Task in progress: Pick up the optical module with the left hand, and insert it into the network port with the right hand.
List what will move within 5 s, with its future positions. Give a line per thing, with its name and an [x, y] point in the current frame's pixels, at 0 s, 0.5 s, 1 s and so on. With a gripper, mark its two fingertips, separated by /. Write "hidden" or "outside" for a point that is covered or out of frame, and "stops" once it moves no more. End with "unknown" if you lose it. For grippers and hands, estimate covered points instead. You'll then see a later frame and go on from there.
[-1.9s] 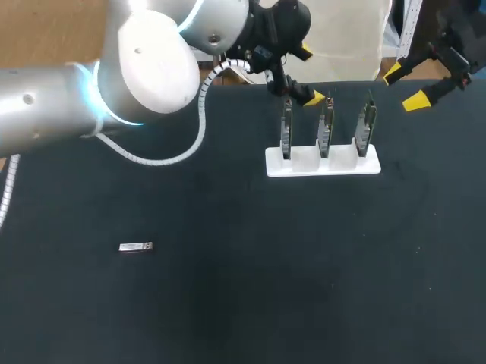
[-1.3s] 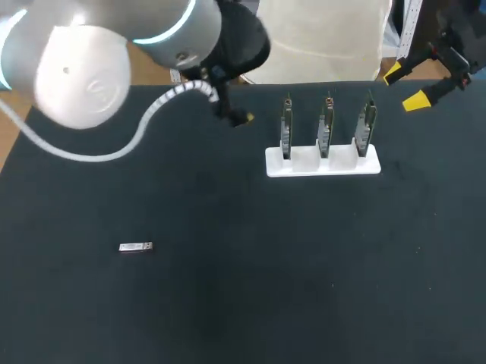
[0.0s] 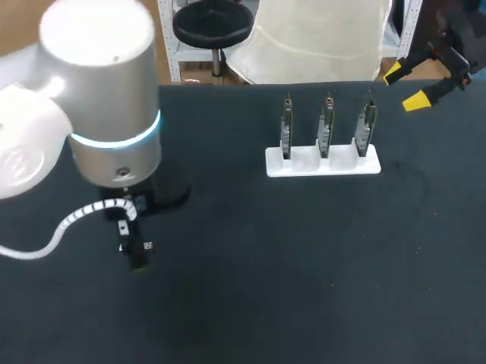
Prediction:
small silver optical module: [136, 247] [136, 247] [136, 247] [136, 247] [136, 247] [136, 247] [136, 248] [139, 246] [144, 208] [170, 125] [238, 64]
robot's left gripper: [130, 219]/[139, 264] [127, 232]/[131, 276] [129, 230]/[129, 274] [124, 232]/[125, 273] [124, 236]/[125, 276] [123, 240]/[125, 280] [123, 245]/[124, 272] [124, 255]/[125, 260] [129, 221]/[132, 226] [150, 130]/[153, 136] [229, 64]/[232, 70]

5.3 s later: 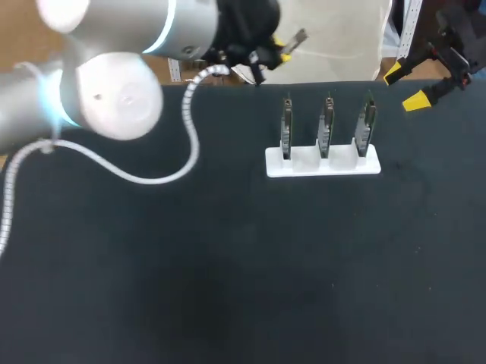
small silver optical module: [293, 43] [340, 49] [362, 53] [367, 56] [371, 60] [373, 64] [376, 68] [380, 71] stops
robot's left gripper: [282, 51]/[284, 57] [336, 55]/[338, 61] [358, 64]/[360, 70] [369, 69]/[370, 74] [368, 67]/[369, 72] [369, 75]/[371, 80] [373, 80]/[375, 84] [377, 81]/[379, 86] [378, 85]/[380, 89] stops

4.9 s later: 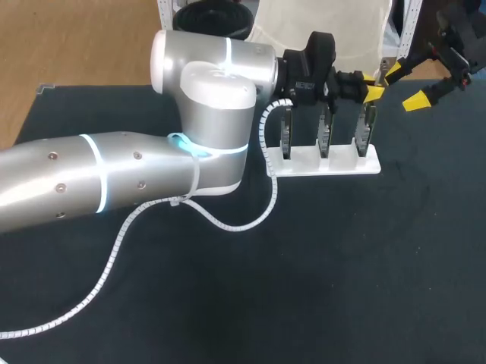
robot's left gripper: [378, 86]/[380, 91] [378, 86]/[380, 90] [378, 86]/[380, 90] [378, 86]/[380, 90] [378, 86]/[380, 90] [378, 86]/[380, 90] [378, 86]/[380, 90] [378, 86]/[380, 90] [378, 86]/[380, 90] [374, 76]/[382, 101] [367, 72]/[378, 101]
robot's right gripper: [403, 105]/[386, 82] [403, 105]/[386, 82] [412, 89]/[396, 63] [405, 79]/[388, 52] [388, 77]/[372, 50] [385, 76]/[371, 50] [387, 80]/[373, 53] [384, 73]/[378, 61] [382, 70]/[380, 66] stops

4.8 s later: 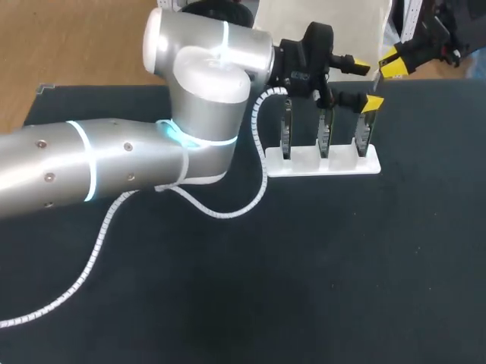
small silver optical module: [379, 75] [379, 75] [379, 75] [379, 76] [379, 76] [379, 77] [377, 80] [375, 85] [374, 88] stops
robot's left gripper: [368, 72]/[379, 102] [365, 82]/[376, 111] [358, 90]/[371, 118] [359, 89]/[371, 118] [359, 92]/[371, 121] stops
robot's right gripper: [381, 71]/[379, 67] [381, 71]/[379, 66] [381, 72]/[379, 68] [381, 72]/[379, 68] [382, 72]/[380, 68] [382, 72]/[379, 68] [380, 75]/[378, 71] [378, 80]/[375, 76] [377, 84]/[375, 79] stops

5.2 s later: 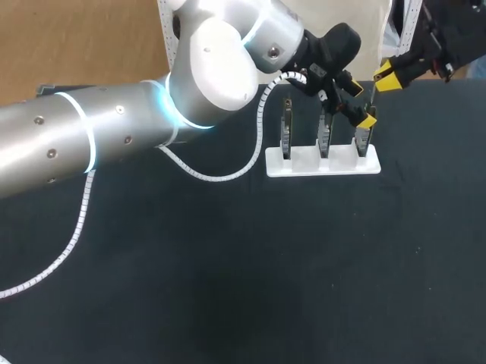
small silver optical module: [374, 89] [374, 89] [374, 89] [374, 89] [373, 91] [373, 93] [373, 94] [373, 94] [373, 94] [371, 100] [370, 108]
robot's right gripper: [377, 85]/[375, 81] [376, 85]/[375, 81] [377, 85]/[375, 80] [376, 84]/[374, 80] [375, 87]/[374, 83] [377, 92]/[373, 81] [386, 91]/[376, 62] [381, 77]/[376, 66] [374, 75]/[374, 75] [372, 84]/[372, 84] [370, 95]/[370, 94]

